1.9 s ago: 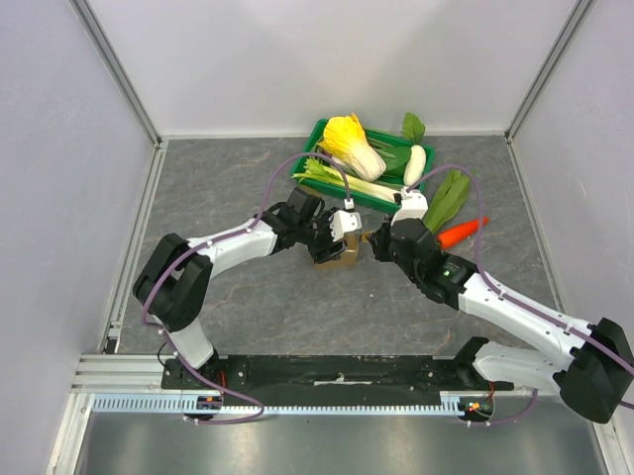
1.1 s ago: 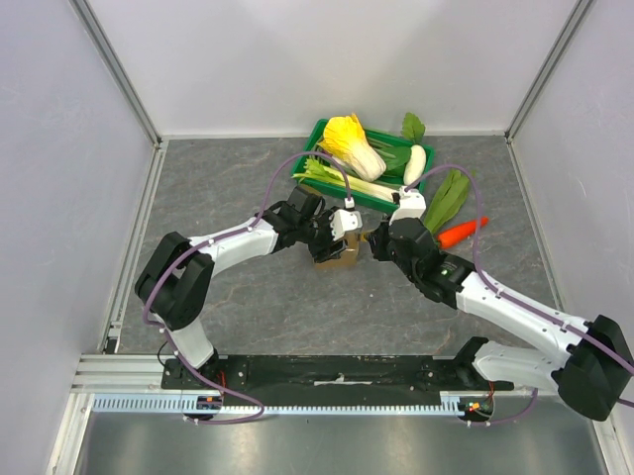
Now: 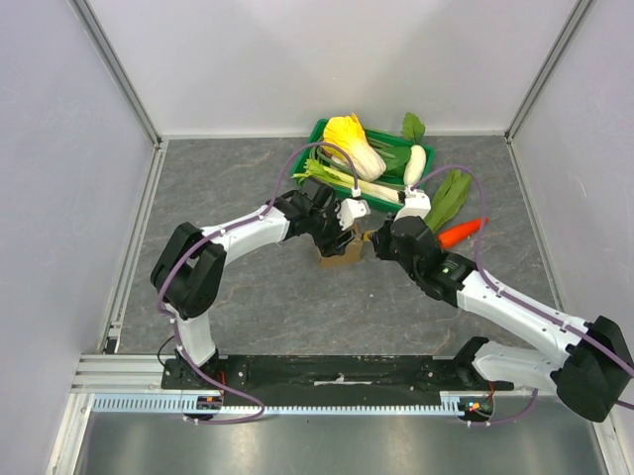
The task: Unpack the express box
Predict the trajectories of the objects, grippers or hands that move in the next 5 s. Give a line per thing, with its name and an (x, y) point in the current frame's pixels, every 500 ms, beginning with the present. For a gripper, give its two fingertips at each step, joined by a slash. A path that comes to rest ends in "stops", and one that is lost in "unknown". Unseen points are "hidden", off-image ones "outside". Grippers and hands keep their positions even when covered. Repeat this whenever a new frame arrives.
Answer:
small cardboard box: (339, 246) (339, 246) (335, 244) (335, 243) (335, 242) (332, 239) (321, 244) (315, 249) (313, 247) (318, 250) (326, 252)
yellow utility knife: (385, 237) (387, 237) (394, 247) (394, 251) (384, 251) (374, 241) (354, 231) (337, 234) (323, 255) hidden hidden
robot's left gripper: (336, 235)/(342, 252) (335, 235)/(342, 252) (333, 230)/(341, 247) (333, 217)/(345, 241) (296, 199)/(314, 207) (297, 225)/(307, 223) (302, 252)/(310, 249) (287, 246)/(296, 244) (284, 217)/(300, 214) (299, 235)/(307, 232) (300, 243)/(307, 241)
robot's right gripper: (372, 237)/(373, 237) (374, 240)/(376, 240) (381, 248)/(382, 248) (380, 251)/(381, 251) (370, 251)/(371, 251) (360, 240)/(362, 240) (334, 229)/(336, 228) (329, 215)/(330, 215) (314, 241)/(315, 240) (322, 262)/(323, 261) (350, 257)/(352, 257)

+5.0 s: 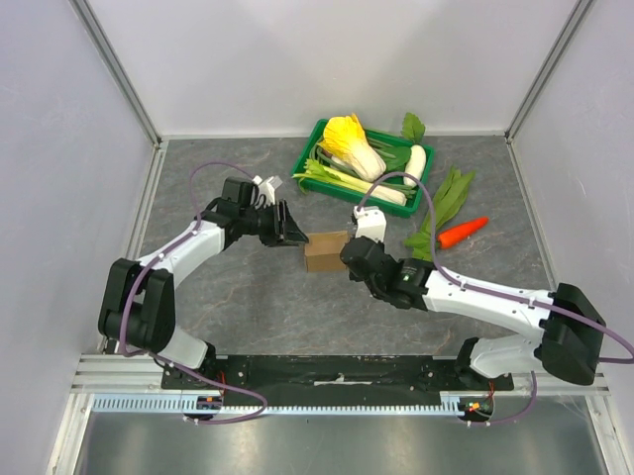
yellow utility knife: hidden hidden (389, 254) (389, 250) (385, 243) (382, 236) (378, 230) (378, 229) (377, 229) (377, 230) (379, 234)
robot's left gripper: (299, 242)/(308, 240) (311, 222)/(330, 234) (320, 237)/(333, 259) stops
robot's right gripper: (353, 257)/(355, 256) (367, 260)/(369, 260) (376, 255)/(378, 255) (375, 248)/(376, 248) (372, 232)/(373, 232) (366, 227)/(367, 227) (364, 229)/(365, 229) (362, 228)/(363, 228) (360, 227)/(362, 227) (360, 231)/(361, 231) (364, 235)/(365, 235)

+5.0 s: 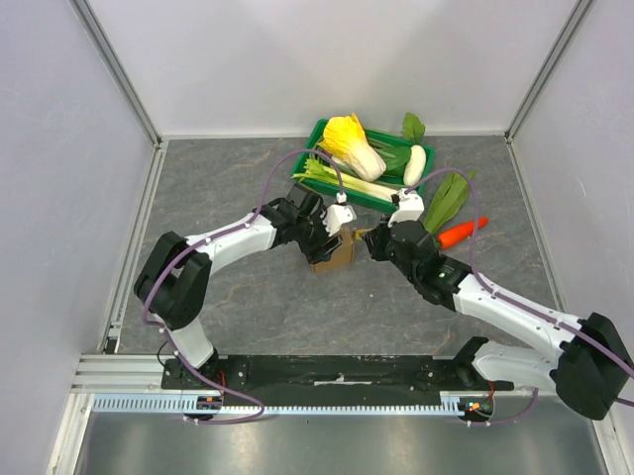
small cardboard box: (332, 250) (327, 244) (327, 244) hidden (327, 244) (327, 244) (327, 244) (327, 244) (329, 243) (330, 246) (315, 251)
yellow utility knife: (379, 235) (385, 230) (383, 234) (307, 260) (316, 298) (320, 312) (323, 318) stops
robot's left gripper: (320, 240)/(328, 258) (318, 232)/(331, 257) (298, 193)/(320, 222) (242, 191)/(278, 205) (244, 209)/(279, 220) (253, 223)/(286, 234) (269, 237)/(294, 247) (304, 279)/(311, 281) (315, 263)/(319, 264) (307, 240)/(309, 240) (307, 252)/(308, 252)
robot's right gripper: (365, 235)/(366, 235) (373, 229)/(374, 229) (373, 231)/(375, 231) (287, 268)/(288, 267) (300, 305)/(301, 304) (314, 303)/(339, 296) (339, 265)/(363, 262) (354, 201)/(354, 201) (334, 212)/(334, 212) (343, 236)/(343, 236) (327, 243)/(327, 243)

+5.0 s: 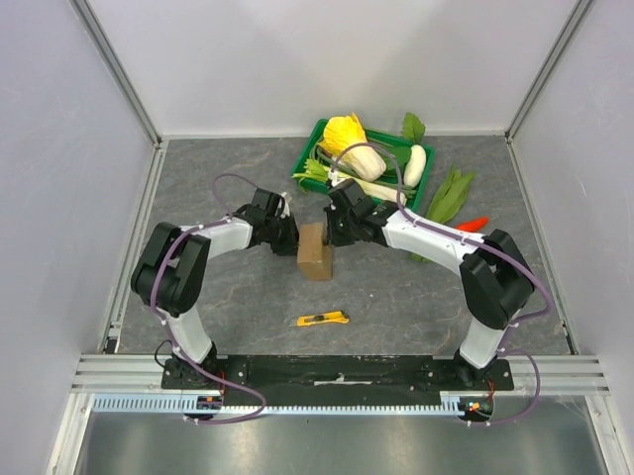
small cardboard box: (315, 251) (302, 253) (287, 254) (286, 254) (288, 255) (298, 259) (299, 259) (298, 258) (296, 257) (291, 256) (289, 256)
robot's left gripper: (307, 252)/(308, 252) (293, 253)/(295, 252) (254, 242)/(263, 237) (261, 241)/(270, 236) (264, 247)/(269, 244) (278, 256)/(282, 253) (273, 255)/(281, 248) (273, 255)/(277, 252) (273, 253)/(274, 252) (262, 254)/(262, 254) (254, 258)/(262, 254)
robot's right gripper: (327, 243)/(327, 243) (312, 242)/(312, 242) (300, 236)/(305, 235) (296, 248)/(321, 241) (287, 248)/(315, 242) (288, 245)/(315, 241) (289, 253)/(317, 246) (288, 252)/(316, 244) stops

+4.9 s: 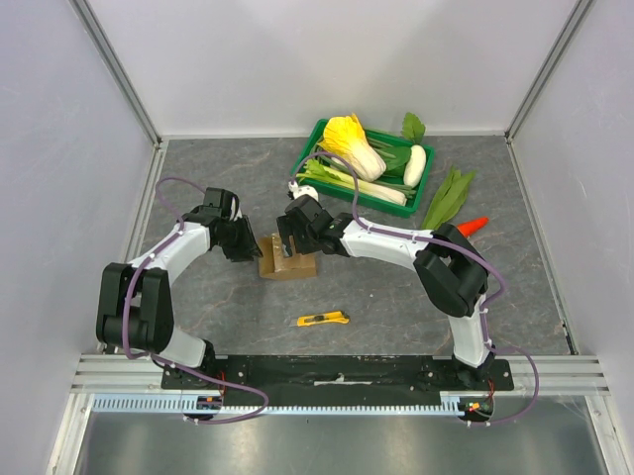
small cardboard box: (289, 256) (289, 256) (292, 252) (292, 240) (292, 240) (297, 237) (295, 237) (287, 241) (283, 242) stops
robot's left gripper: (254, 258)/(261, 254) (263, 259)/(265, 258) (267, 250)/(267, 250) (267, 233)/(267, 233) (268, 229)/(268, 229) (271, 222)/(271, 222) (263, 224)/(263, 224) (244, 233)/(244, 233) (235, 239)/(235, 239) stops
robot's right gripper: (287, 249)/(313, 242) (287, 248)/(314, 241) (295, 242)/(324, 235) (304, 230)/(336, 222) (305, 239)/(332, 231) (327, 247)/(354, 240) (319, 235)/(341, 229) (296, 249)/(320, 235) (292, 253)/(316, 237) (285, 252)/(308, 234) (287, 247)/(311, 229)

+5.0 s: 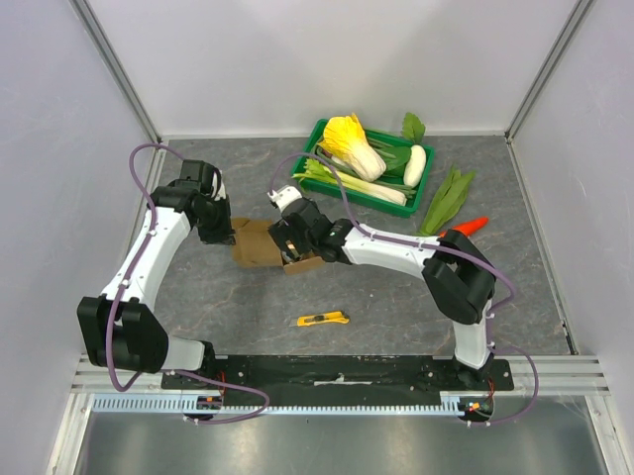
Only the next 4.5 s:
small cardboard box: (279, 245) (279, 245) (279, 247) (279, 247) (280, 248) (275, 246) (271, 243) (265, 239) stops
small round jar: (293, 252) (293, 253) hidden hidden hidden hidden hidden (367, 245) stops
robot's left gripper: (234, 242)/(234, 242) (234, 242)/(234, 242) (234, 242)/(234, 242) (235, 242)/(235, 242) (236, 242)/(236, 242) (234, 242)/(234, 242) (222, 238)/(222, 238) (216, 235)/(227, 232) (209, 226)/(241, 217) (217, 233)/(245, 228)
robot's right gripper: (287, 246)/(311, 228) (284, 246)/(302, 231) (284, 258)/(303, 242) (287, 258)/(305, 243) (291, 256)/(307, 244) (290, 234)/(307, 223) (348, 227)/(368, 222) (356, 242)/(377, 237) (356, 230)/(389, 226) (400, 211)/(438, 212)

